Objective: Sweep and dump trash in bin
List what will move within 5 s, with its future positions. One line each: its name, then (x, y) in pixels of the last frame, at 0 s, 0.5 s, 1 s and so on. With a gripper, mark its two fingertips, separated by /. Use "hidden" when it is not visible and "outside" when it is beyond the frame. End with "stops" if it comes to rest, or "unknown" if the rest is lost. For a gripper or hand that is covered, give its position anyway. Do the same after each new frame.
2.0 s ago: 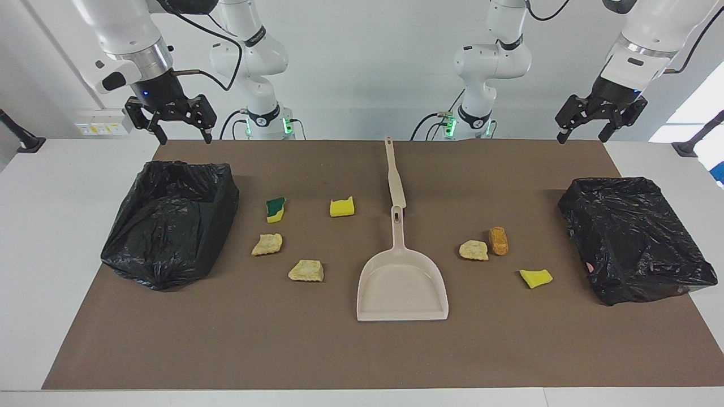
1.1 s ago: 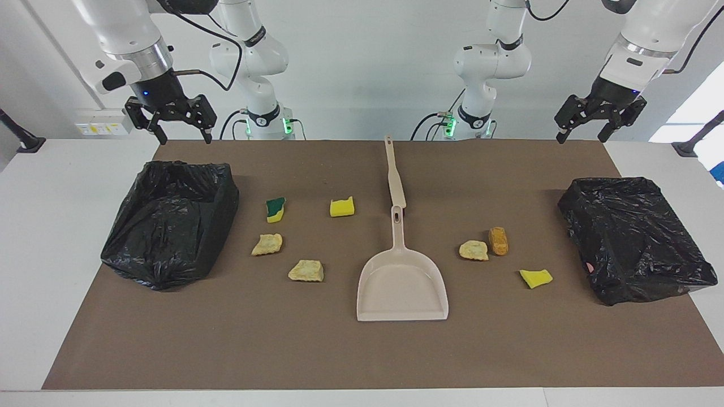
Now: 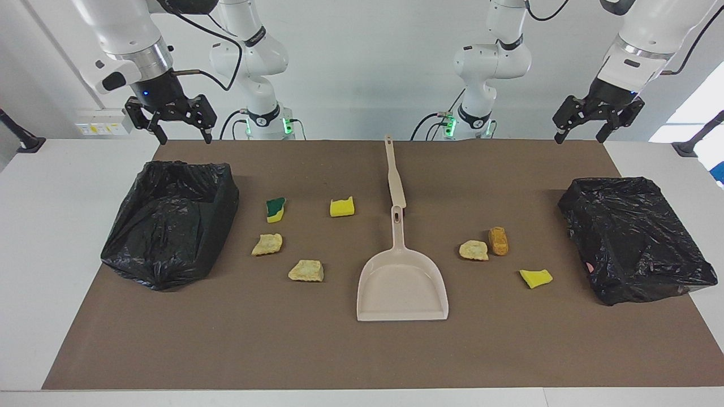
beige hand brush: (395, 177) (395, 177) (395, 177) (395, 177) (395, 177) (395, 177) (395, 177) (395, 177) (395, 177) (397, 178) (416, 182)
robot's left gripper: (561, 141)/(600, 140) (559, 141)/(598, 140) (526, 138)/(562, 138) (460, 151)/(494, 152) (398, 150)/(428, 151) (378, 157)/(405, 156) (375, 159)/(402, 158) (378, 161)/(403, 160) (377, 160)/(402, 159) (388, 162)/(396, 161) (408, 161)/(416, 161)
robot's right gripper: (166, 142)/(208, 141) (166, 142)/(208, 141) (166, 142)/(208, 141) (166, 142)/(207, 141) (165, 141)/(206, 141) (174, 144)/(215, 143) (208, 171)/(247, 167) (243, 192)/(281, 188) (262, 195)/(299, 191) (261, 195)/(299, 192) (269, 199)/(306, 195)

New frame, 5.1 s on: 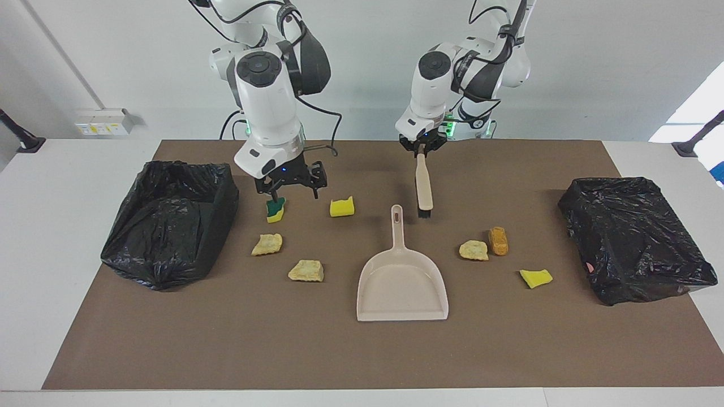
beige dustpan: (402, 279) (402, 279) (402, 279) (402, 279) (402, 279) (398, 276) (373, 274) (373, 256) (377, 239) stops
beige hand brush: (423, 183) (477, 170) (518, 179) (549, 194) (578, 214) (580, 229) (583, 244) (577, 262) (553, 266) (522, 256) (496, 247)
yellow sponge wedge: (535, 278) (535, 278) (535, 278) (535, 278) (535, 278) (535, 278) (535, 278) (535, 278) (525, 277) (505, 272) (483, 266)
orange-brown bread roll: (498, 240) (498, 240) (498, 240) (498, 240) (498, 240) (498, 240) (498, 240) (498, 240) (498, 240) (495, 240) (479, 233)
robot's left gripper: (418, 155)/(426, 155) (471, 132)/(479, 132) (506, 149)/(514, 149) (536, 165)/(545, 165) (557, 195)/(566, 194) (555, 202)/(563, 201) (558, 214)/(566, 213) (555, 237)/(563, 236) (534, 239)/(543, 239) (508, 228)/(516, 227) (491, 219)/(499, 219)
robot's right gripper: (280, 201)/(316, 197) (323, 214)/(358, 210) (368, 217)/(401, 215) (387, 232)/(415, 230) (396, 235)/(407, 234) (379, 228)/(390, 226) (335, 232)/(345, 227) (331, 229)/(336, 220) (335, 227)/(336, 217) (335, 233)/(336, 223) (336, 233)/(337, 224)

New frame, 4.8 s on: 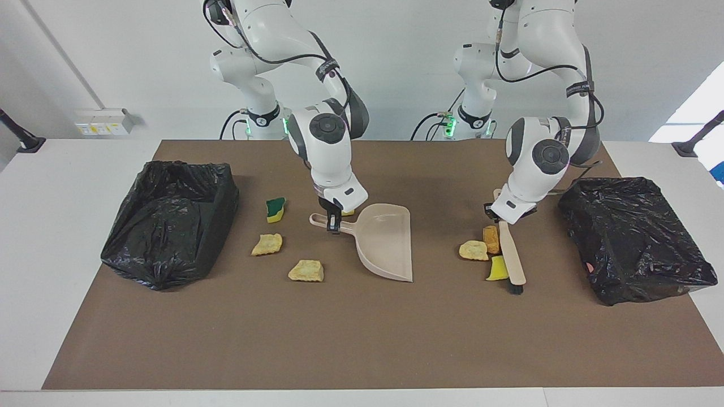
beige dustpan: (379, 239) (380, 240) (389, 239) (390, 239) (390, 239) (388, 232) (389, 229) (387, 227) (367, 228) (326, 221) (265, 209)
beige hand brush: (509, 249) (479, 244) (441, 236) (464, 214) (503, 192) (487, 202) (449, 210) (421, 205) (424, 201) (427, 186) (416, 183)
yellow sponge wedge: (498, 269) (464, 262) (427, 252) (405, 247) (403, 246) (402, 239) (402, 234) (380, 234) (358, 234) (317, 226) (253, 214)
orange-brown bread roll: (491, 240) (465, 224) (470, 226) (471, 226) (471, 226) (471, 226) (433, 233) (405, 235) (385, 236) (345, 231) (281, 221)
pale bread piece: (473, 250) (456, 245) (423, 233) (403, 229) (402, 228) (398, 222) (398, 217) (392, 216) (373, 216) (338, 209) (280, 197)
robot's left gripper: (496, 221)/(505, 221) (468, 216)/(476, 216) (432, 206)/(440, 207) (448, 188)/(456, 188) (488, 165)/(495, 162) (470, 179)/(477, 177) (431, 186)/(438, 185) (408, 181)/(415, 181) (418, 178)/(426, 178) (416, 158)/(424, 158) (406, 160)/(413, 160)
robot's right gripper: (336, 233)/(337, 224) (336, 234)/(337, 225) (345, 235)/(345, 226) (345, 235)/(345, 226) (344, 235)/(345, 226) (344, 234)/(343, 225) (345, 231)/(344, 221) (343, 230)/(342, 221) (323, 230)/(322, 220) (274, 216)/(277, 206) (206, 201)/(210, 190)

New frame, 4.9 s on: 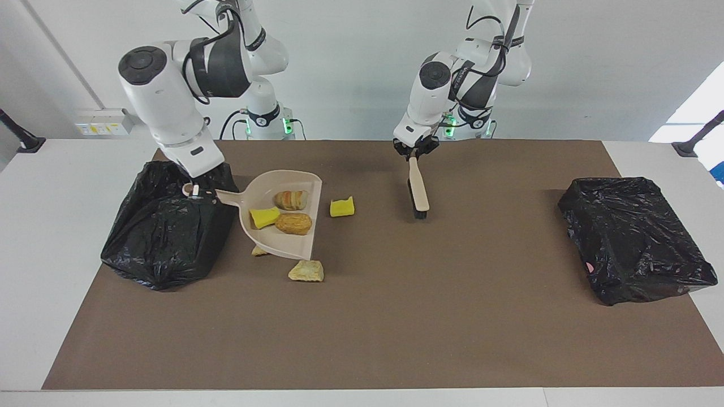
beige dustpan: (276, 211) (204, 199) (141, 185) (127, 179) (128, 177) (136, 179) (134, 179) (133, 177) (134, 177) (162, 190) (209, 208)
yellow sponge wedge: (265, 216) (190, 202) (130, 188) (126, 186) (134, 188) (150, 192) (165, 201) (166, 211) (158, 218) hidden (156, 220)
orange-brown bread roll: (293, 223) (217, 211) (157, 203) (179, 212) (189, 218) (188, 218) (188, 218) (188, 218) (188, 218) hidden hidden
pale bread piece: (291, 199) (223, 189) (167, 183) (187, 194) (196, 200) (196, 201) (196, 201) (196, 201) (196, 201) hidden hidden
robot's left gripper: (407, 160)/(414, 159) (402, 161)/(409, 160) (401, 162)/(410, 162) (397, 165)/(423, 164) (424, 184)/(451, 179) (471, 194)/(499, 190) (516, 177)/(546, 175) (536, 152)/(570, 150) (543, 138)/(579, 136) (545, 130)/(582, 129) (546, 130)/(582, 128)
robot's right gripper: (216, 204)/(220, 194) (135, 185)/(141, 174) (73, 163)/(80, 153) (54, 151)/(62, 140) (57, 148)/(65, 138) (74, 145)/(82, 135) (75, 141)/(81, 130) (70, 138)/(77, 127) (61, 137)/(69, 127) (99, 151)/(108, 142) (164, 159)/(177, 153)

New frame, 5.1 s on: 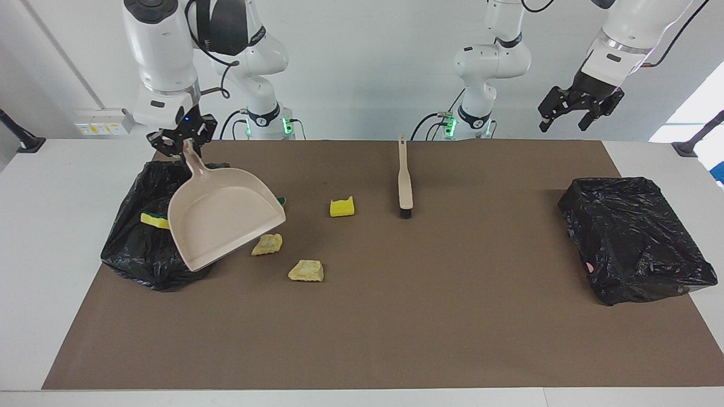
beige dustpan: (222, 213) (279, 235) (340, 256) (392, 277) (408, 285) stops
robot's right gripper: (188, 162)/(201, 157) (260, 181)/(273, 179) (329, 203)/(341, 202) (384, 229)/(396, 228) (397, 238)/(408, 238) (393, 231)/(423, 229) (377, 205)/(410, 204) (376, 169)/(408, 169) (382, 155)/(411, 155) (387, 156)/(412, 156) (393, 160)/(413, 159)

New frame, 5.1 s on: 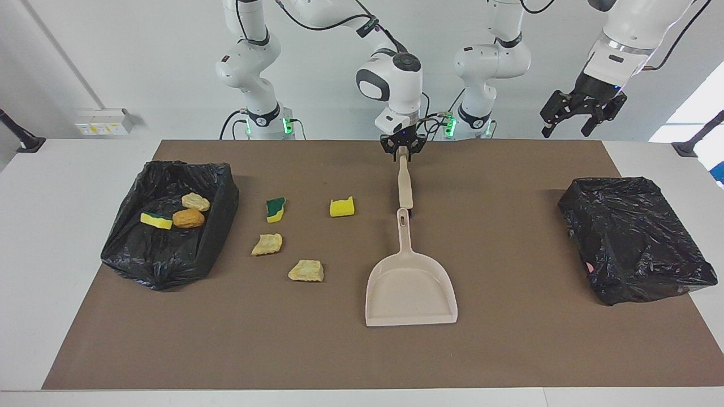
beige dustpan: (409, 284) (409, 284) (409, 284) (409, 284) (409, 284) (409, 284) (410, 284) (413, 286) (415, 287) (440, 260) (462, 239)
beige hand brush: (405, 181) (394, 181) (357, 178) (316, 183) (278, 193) (254, 207) (265, 211) (283, 215) (314, 215) stops
green and yellow sponge: (275, 209) (275, 209) (275, 209) (275, 209) (275, 209) (275, 209) (280, 209) (297, 210) (326, 210) (330, 214) (327, 217)
yellow sponge block: (342, 207) (342, 207) (342, 207) (342, 207) (342, 207) (342, 207) (342, 207) (342, 207) (345, 206) (364, 203) (374, 201)
pale bread piece: (267, 244) (267, 244) (267, 244) (267, 244) (267, 244) (267, 244) (272, 246) (288, 252) (315, 259) (326, 262) (331, 265)
pale bread chunk: (307, 271) (307, 271) (307, 271) (307, 271) (307, 271) (307, 271) (307, 271) (307, 271) (317, 284) stops
robot's left gripper: (548, 136)/(585, 134) (551, 142)/(588, 140) (528, 166)/(565, 165) (453, 191)/(489, 192) (398, 224)/(430, 226) (393, 229)/(424, 231) (390, 230)/(415, 231) (403, 236)/(414, 236) (416, 233)/(427, 235) (457, 214)/(467, 220) (508, 205)/(515, 214)
robot's right gripper: (396, 160)/(410, 160) (392, 159)/(399, 159) (360, 149)/(368, 150) (318, 153)/(326, 156) (283, 163)/(291, 165) (256, 177)/(264, 179) (269, 182)/(277, 183) (288, 188)/(295, 189) (315, 189)/(322, 189) (336, 182)/(344, 181) (303, 186)/(312, 185)

